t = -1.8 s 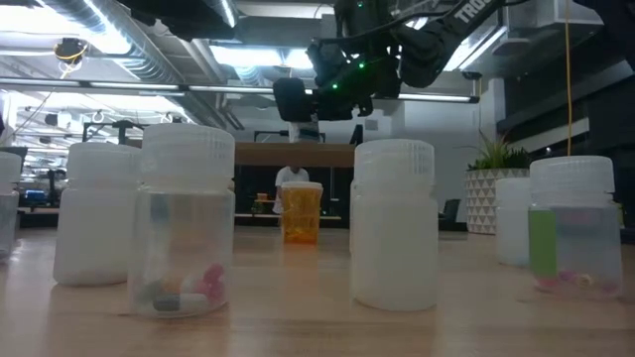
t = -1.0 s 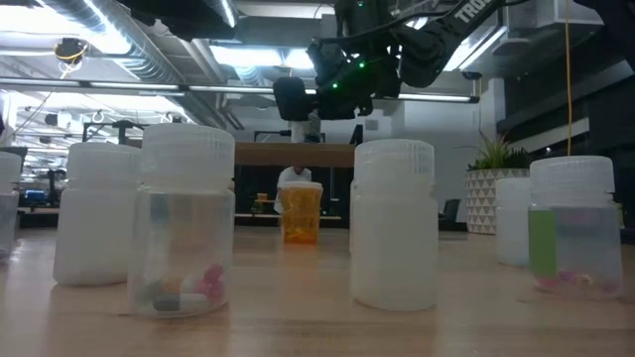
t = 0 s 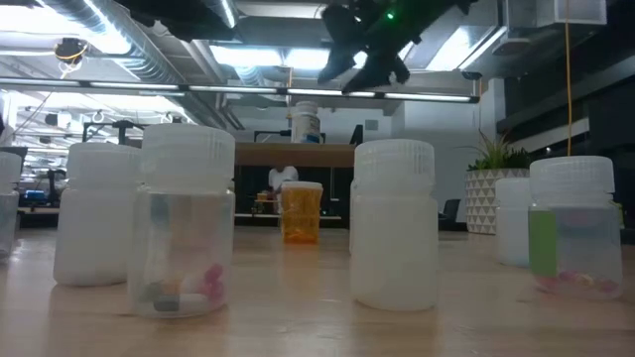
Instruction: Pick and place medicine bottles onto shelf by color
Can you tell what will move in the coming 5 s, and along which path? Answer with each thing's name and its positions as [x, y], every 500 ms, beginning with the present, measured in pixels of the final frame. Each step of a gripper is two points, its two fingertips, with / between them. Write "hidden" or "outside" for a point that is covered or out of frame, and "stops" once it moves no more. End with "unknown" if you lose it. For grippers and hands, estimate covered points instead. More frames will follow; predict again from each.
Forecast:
white bottle with blue label: [306, 123] [306, 123] [305, 123] [303, 124] [300, 124] [297, 125] [297, 126] stops
robot's left gripper: [233, 35]/[221, 24] [233, 35]/[221, 24] [233, 35]/[221, 24] [233, 35]/[221, 24] [233, 35]/[221, 24] [233, 35]/[221, 24] [264, 47]/[271, 43] [304, 104]/[309, 101] [286, 125]/[292, 125] [271, 133]/[276, 135] [269, 125]/[273, 127]
robot's right gripper: [321, 82]/[345, 94] [335, 48]/[347, 59] [324, 105]/[332, 110] [302, 114]/[310, 117] [297, 116]/[306, 118] [295, 120]/[303, 123] [332, 66]/[338, 67] [378, 78]/[383, 78] [386, 84]/[391, 84] stops

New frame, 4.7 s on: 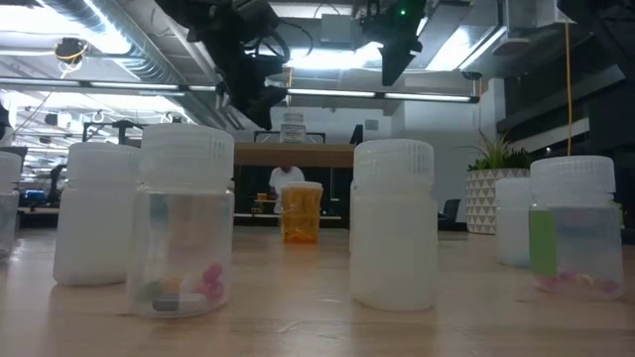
white bottle with blue label: [293, 130] [297, 130] [300, 130] [305, 130] [312, 131] stops
robot's left gripper: [265, 126]/[270, 128] [278, 124]/[282, 126] [284, 120]/[288, 122] [286, 137]/[290, 138] [286, 135]/[290, 136] [236, 63]/[239, 62] [188, 24]/[187, 20] stops
robot's right gripper: [386, 84]/[391, 84] [386, 84]/[391, 84] [386, 84]/[390, 84] [386, 84]/[390, 84] [387, 84]/[392, 84] [381, 42]/[380, 56] [419, 91]/[413, 104] [387, 106]/[379, 111] [380, 101]/[369, 111] [378, 104]/[366, 119] [398, 162]/[381, 170]

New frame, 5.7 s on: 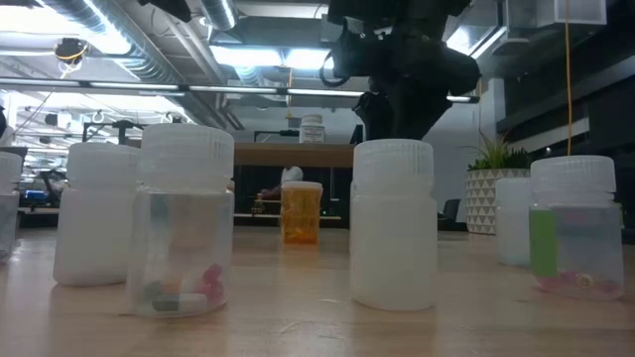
robot's right gripper: [393, 164]/[372, 167] [393, 164]/[372, 167] [386, 162]/[366, 165] [385, 161]/[364, 165] [400, 182]/[376, 183] [394, 190]/[370, 189] [391, 189]/[372, 189] [376, 165]/[365, 169] [388, 167]/[372, 172] [389, 192]/[377, 193] [386, 192]/[378, 193]

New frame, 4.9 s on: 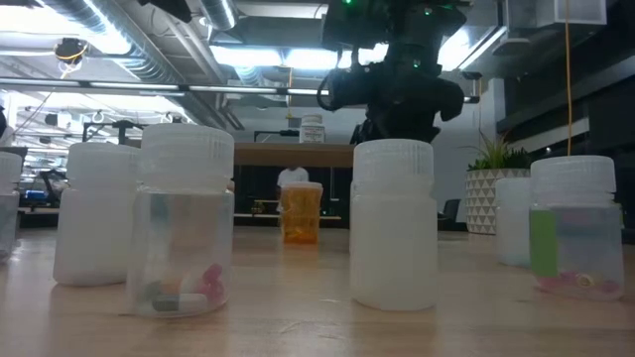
white bottle with blue label: hidden [342, 119] [335, 115] [323, 108] [315, 105] [321, 117] [322, 121] [322, 124] [322, 124] [320, 124] [313, 124]
robot's right gripper: [387, 192]/[378, 193] [367, 143]/[363, 148] [326, 84]/[327, 90] [319, 87]/[322, 89] [330, 96]/[330, 98] [323, 109]/[323, 111] [324, 111]/[324, 114] [319, 96]/[321, 99] [342, 96]/[344, 101] [340, 124]/[341, 124] [329, 122]/[331, 123]

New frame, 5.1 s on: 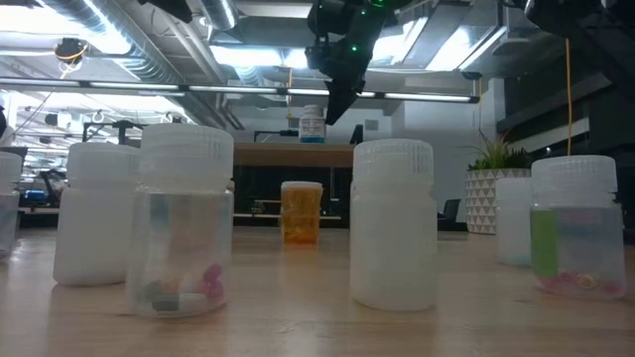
robot's left gripper: [191, 22]/[191, 18] [191, 22]/[191, 18] [191, 22]/[191, 18] [188, 24]/[187, 20] [181, 25]/[179, 20] [172, 31]/[170, 27] stops
robot's right gripper: [329, 122]/[331, 123] [348, 108]/[349, 109] [359, 39]/[357, 49] outside/[367, 16] [349, 28]/[355, 54] outside/[388, 6] outside outside [440, 42]/[431, 44] outside/[365, 28] [372, 29]/[366, 65]

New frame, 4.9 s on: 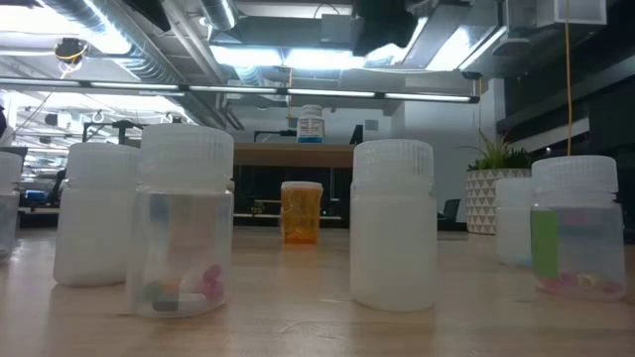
white bottle with blue label: hidden hidden hidden hidden hidden hidden hidden hidden [355, 122] [329, 107] [309, 95]
robot's right gripper: [364, 16]/[359, 56] [356, 16]/[356, 57] [354, 11]/[352, 59] [363, 57]/[352, 92] [370, 111]/[353, 135] [395, 159]/[372, 173] [390, 183]/[375, 188] [387, 184]/[379, 188] [366, 119]/[362, 130] [315, 58]/[317, 65] [310, 92]/[313, 96]

